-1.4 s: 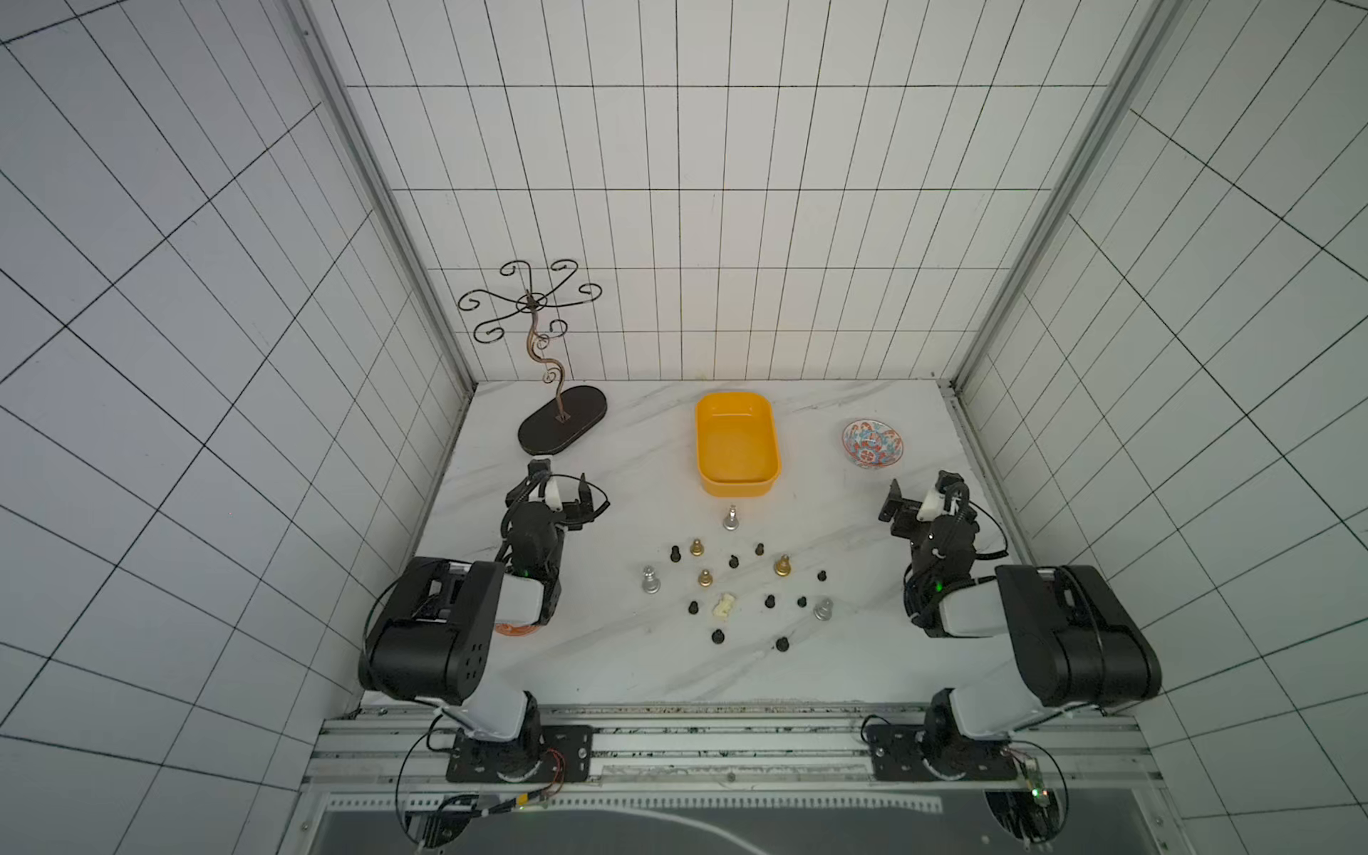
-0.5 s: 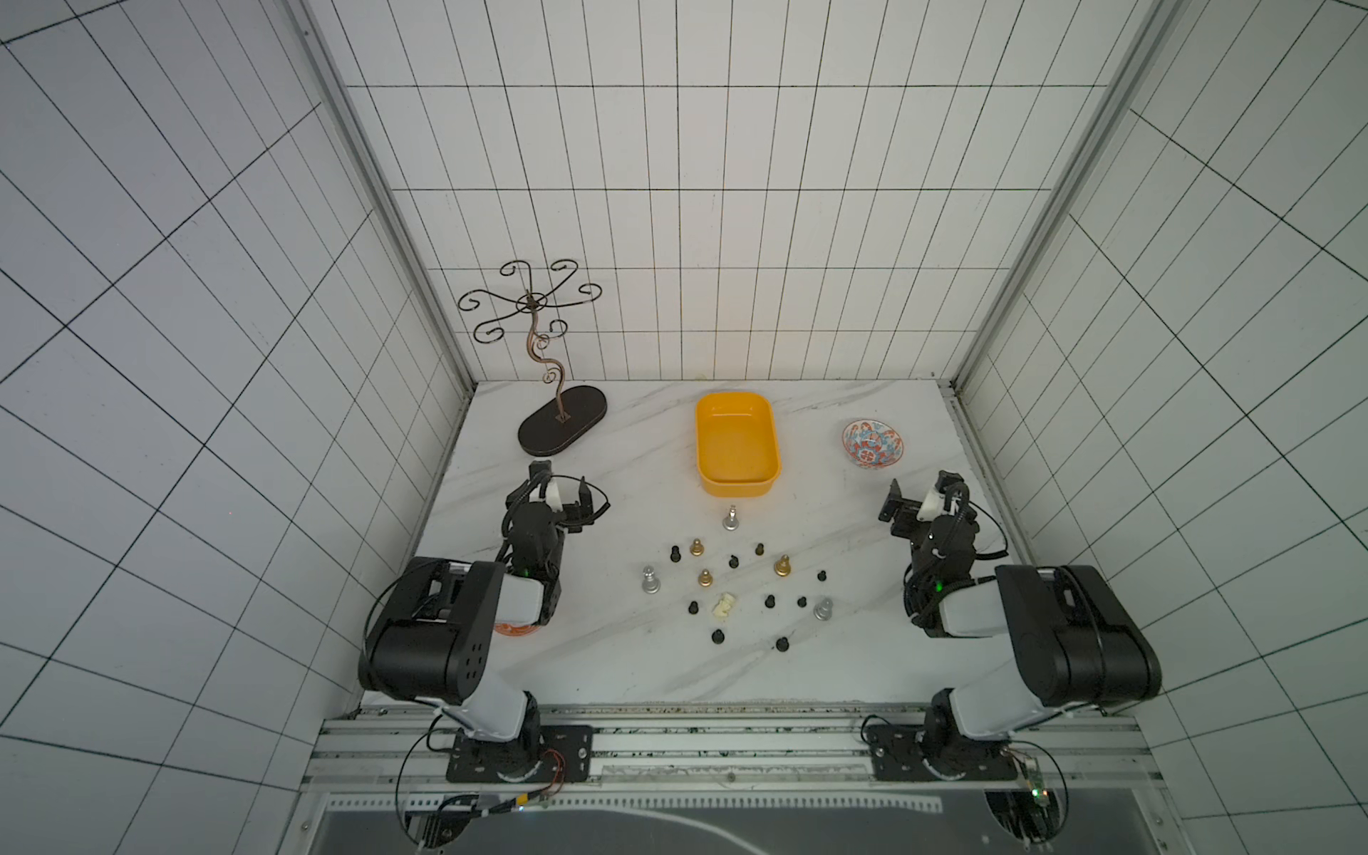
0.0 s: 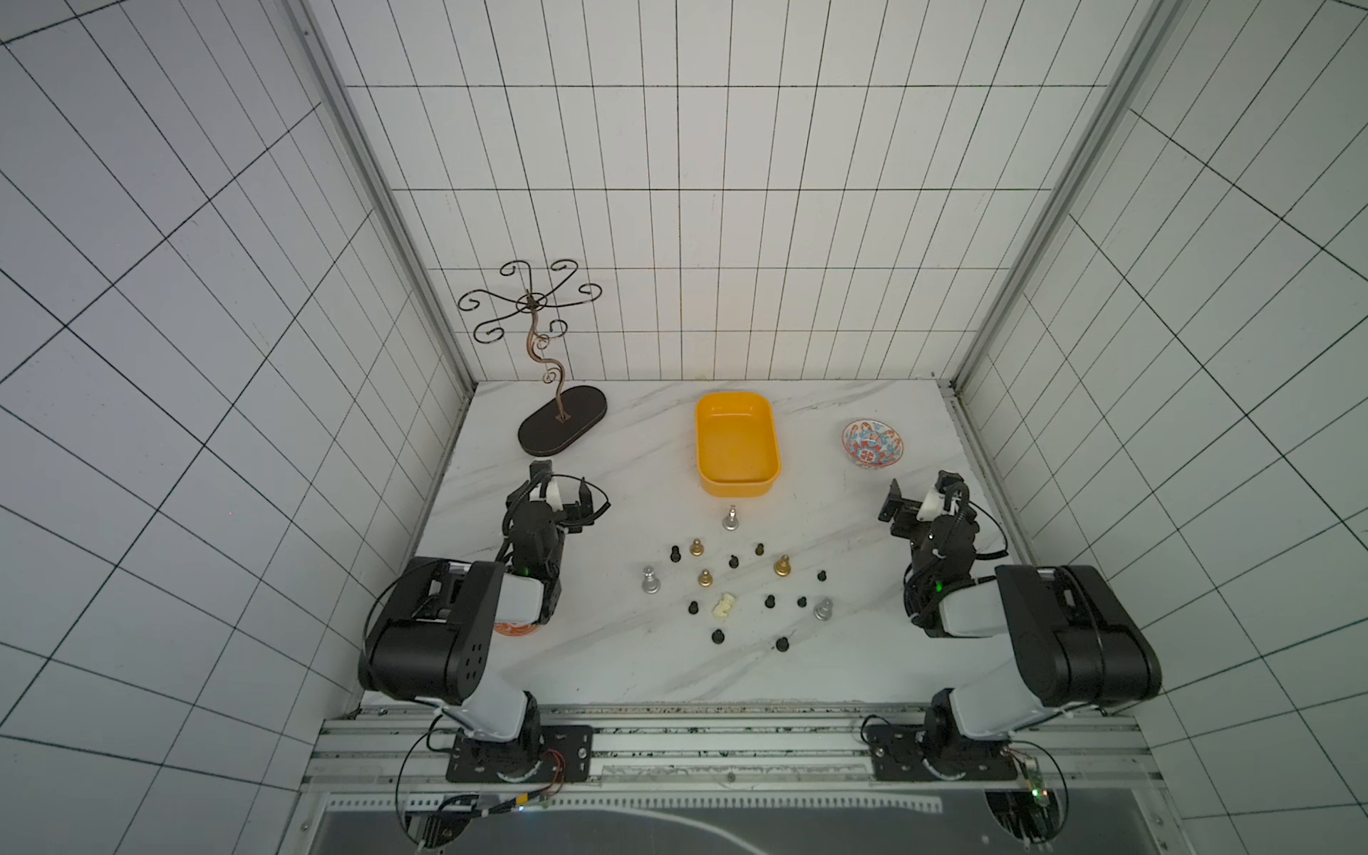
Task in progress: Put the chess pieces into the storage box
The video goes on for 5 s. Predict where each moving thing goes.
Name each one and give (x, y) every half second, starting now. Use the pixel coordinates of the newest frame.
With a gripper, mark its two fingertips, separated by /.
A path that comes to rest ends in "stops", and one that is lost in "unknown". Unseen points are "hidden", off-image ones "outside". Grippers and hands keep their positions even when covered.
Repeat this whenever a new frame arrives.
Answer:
gold chess piece: (782, 566) (782, 566) (782, 566) (782, 566) (782, 566) (782, 566) (780, 561) (760, 499) (755, 464) stops
left gripper: (545, 477)/(584, 479) (588, 496)/(620, 495) (631, 516)/(657, 511) (645, 530)/(669, 525) stops
right gripper: (893, 481)/(934, 483) (851, 499)/(884, 496) (808, 517)/(834, 510) (779, 543)/(803, 534) (774, 563)/(794, 554) (779, 570)/(790, 560) (777, 565)/(785, 554) (757, 503)/(766, 493) (751, 468)/(761, 457) stops

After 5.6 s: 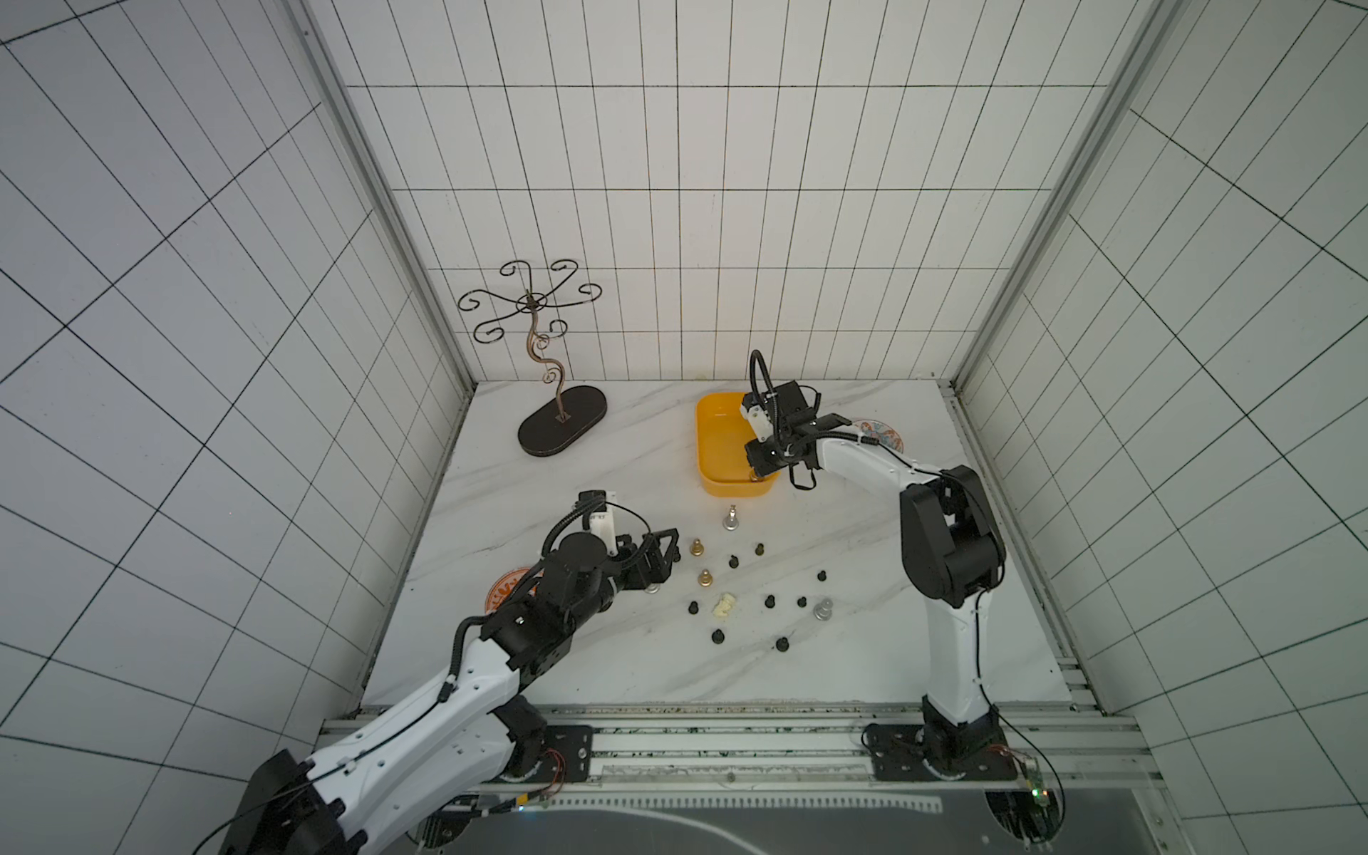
left gripper: (650, 537)/(676, 532) (646, 541)/(671, 539) (646, 556)/(671, 560) (639, 573)/(665, 579) (639, 577)/(665, 584) (643, 577)/(663, 582) (645, 577)/(661, 581) (658, 549)/(672, 553) (682, 518)/(697, 522) (707, 487)/(722, 491) (728, 461)/(743, 465)
right gripper: (748, 470)/(767, 462) (750, 447)/(769, 436) (774, 470)/(795, 460) (789, 494)/(812, 483) (793, 494)/(814, 485) (795, 494)/(816, 485) (795, 494)/(817, 485) (797, 496)/(818, 487) (801, 499)/(823, 490) stops

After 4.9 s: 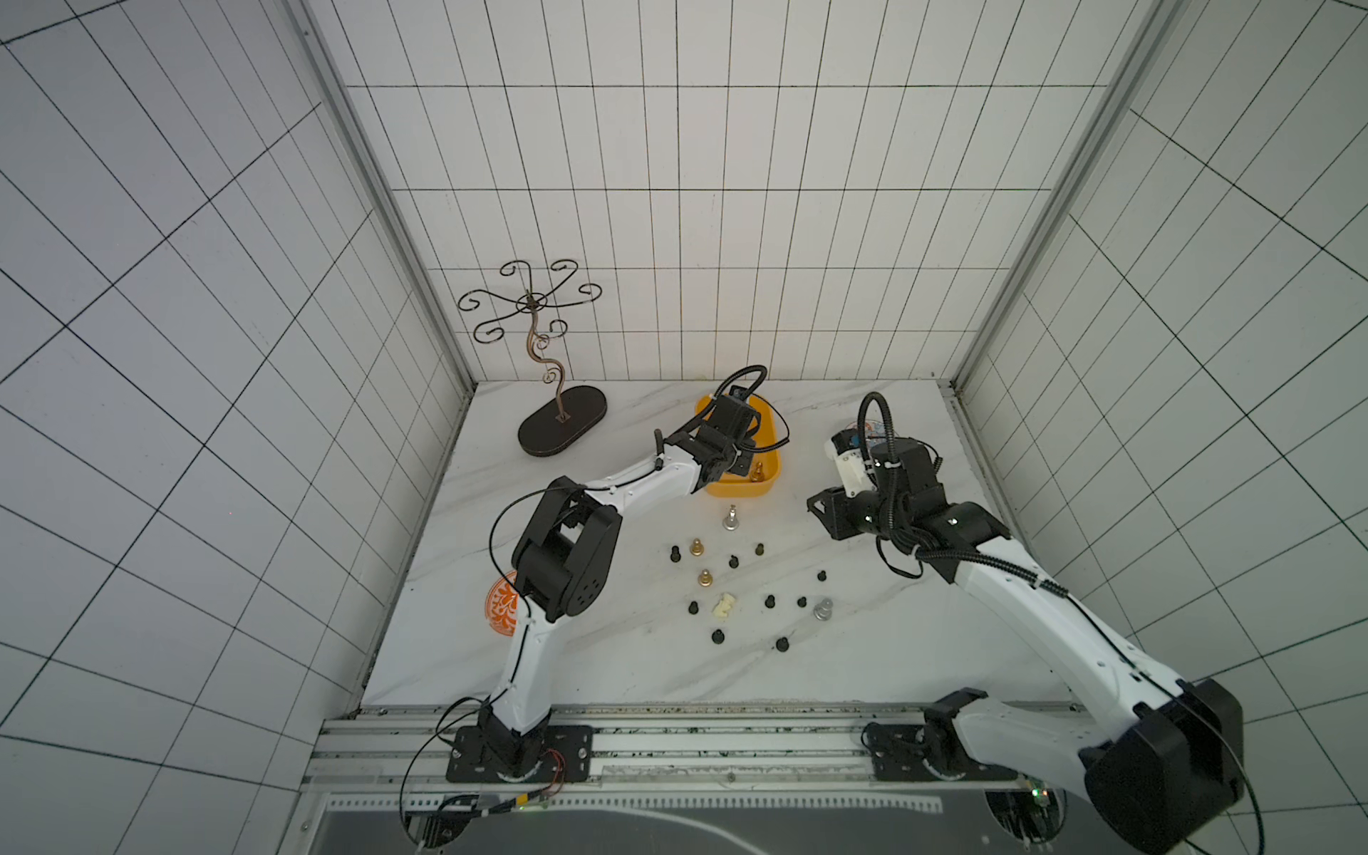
silver chess piece: (731, 517) (731, 517) (731, 517) (731, 517) (731, 517) (731, 517) (731, 517) hidden hidden hidden (737, 438)
left gripper: (729, 460)/(744, 464) (722, 468)/(738, 472) (718, 466)/(742, 472) (707, 453)/(733, 458) (665, 486)/(690, 491) (622, 519)/(648, 524) (618, 539)/(643, 541) (619, 550)/(645, 552) stops
right gripper: (808, 504)/(831, 496) (810, 504)/(834, 496) (810, 504)/(834, 496) (806, 507)/(829, 498) (783, 517)/(804, 506) (761, 528)/(780, 515) (722, 517)/(741, 504) (723, 524)/(739, 511) (727, 515)/(736, 504) (730, 472)/(738, 462) (734, 442)/(744, 433)

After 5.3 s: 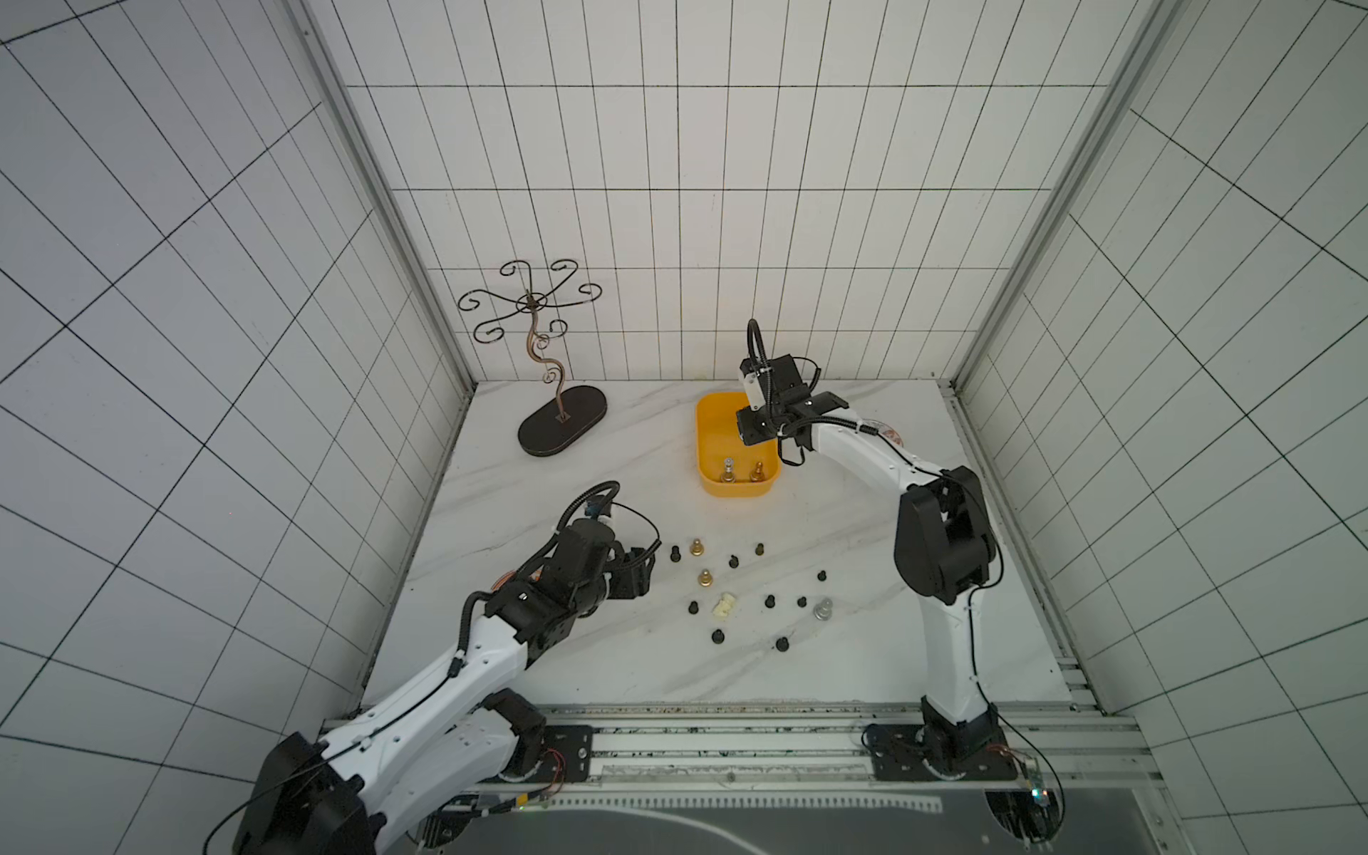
left gripper: (628, 556)/(654, 558) (629, 556)/(655, 558) (631, 556)/(656, 558) (631, 556)/(657, 558) (633, 558)/(658, 560) (645, 559)/(671, 563) (653, 552)/(679, 558) (660, 551)/(684, 557) (666, 552)/(685, 558) (676, 542)/(689, 546) (695, 496)/(708, 501)
right gripper: (740, 436)/(750, 427) (737, 444)/(748, 435) (735, 451)/(746, 442) (737, 437)/(750, 429) (742, 398)/(761, 389) (773, 460)/(793, 449) (790, 502)/(811, 492) (797, 519)/(819, 509) stops

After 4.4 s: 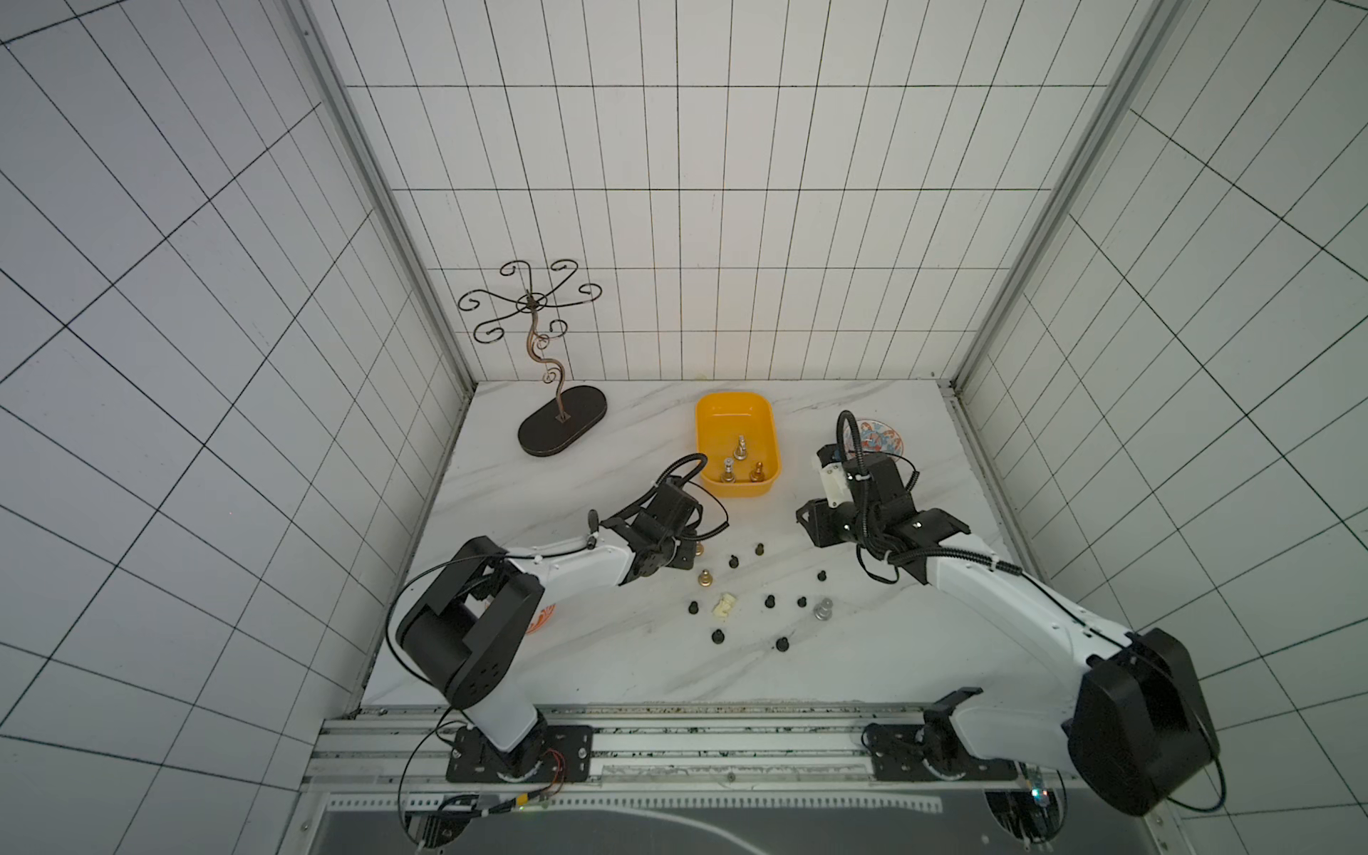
left gripper: (671, 554)/(684, 558) (690, 508)/(703, 513) (709, 463)/(722, 467) (711, 439)/(724, 443) (712, 444)/(728, 448) (704, 435)/(728, 439) (693, 412)/(719, 416) (675, 442)/(700, 446) (663, 480)/(689, 484) (657, 510)/(683, 514) (659, 520)/(685, 524)
right gripper: (797, 519)/(819, 509) (798, 520)/(820, 510) (799, 521)/(821, 511) (802, 525)/(823, 514) (802, 528)/(823, 517) (803, 528)/(825, 517) (809, 528)/(830, 517) (820, 537)/(841, 527) (825, 560)/(842, 547) (827, 585)/(840, 568) (823, 599)/(835, 580)

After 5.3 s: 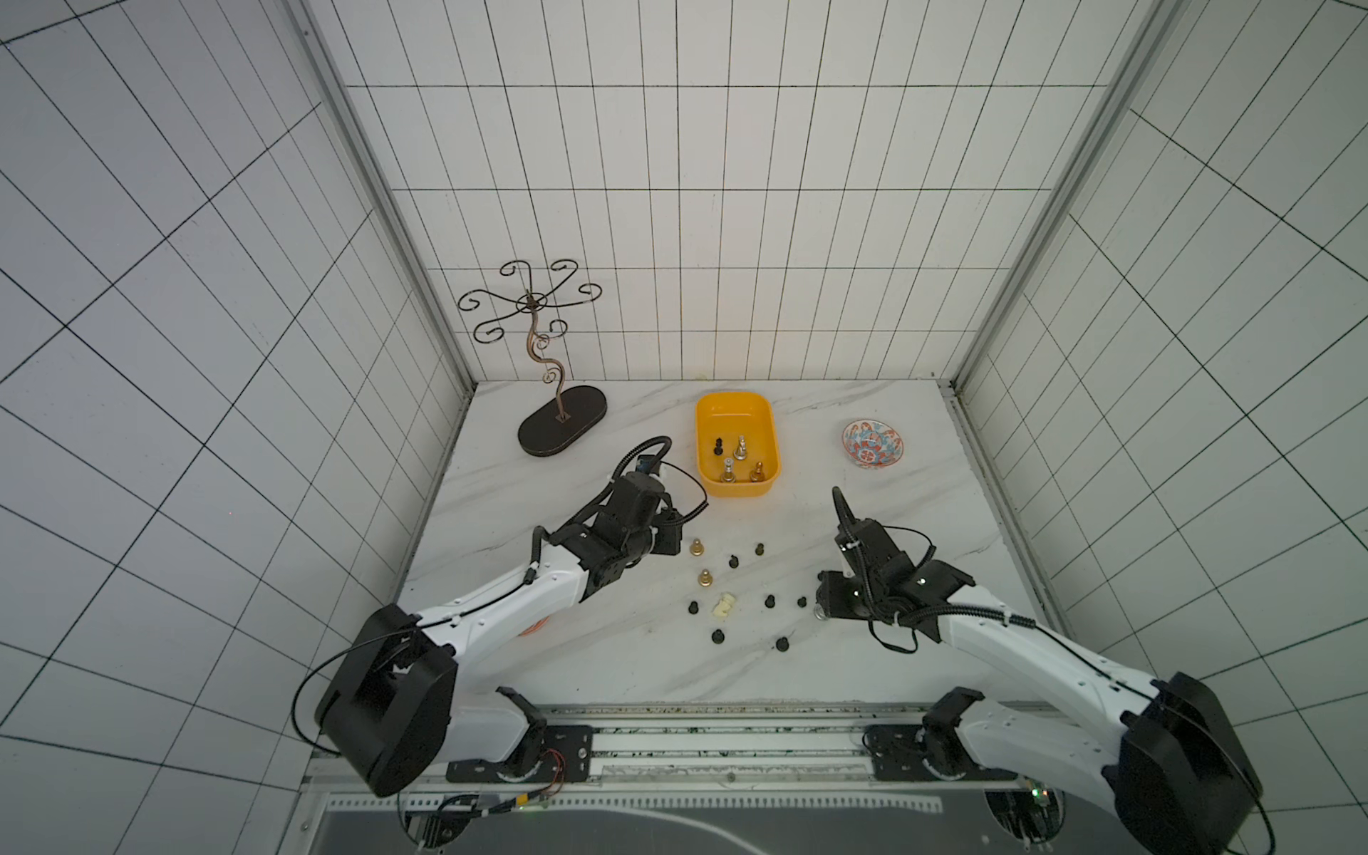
silver knight chess piece: (823, 609) (823, 609) (823, 609) (811, 559) (795, 496) (759, 430) hidden hidden hidden (757, 445) (757, 445)
right gripper: (819, 609)/(829, 590) (821, 610)/(829, 594) (823, 611)/(829, 598) (811, 562)/(817, 549) (795, 500)/(802, 487) (755, 434)/(763, 423) (753, 439)/(761, 428) (751, 444)/(760, 433) (746, 447)/(763, 434) (750, 425)/(767, 413) (776, 406)/(795, 393)

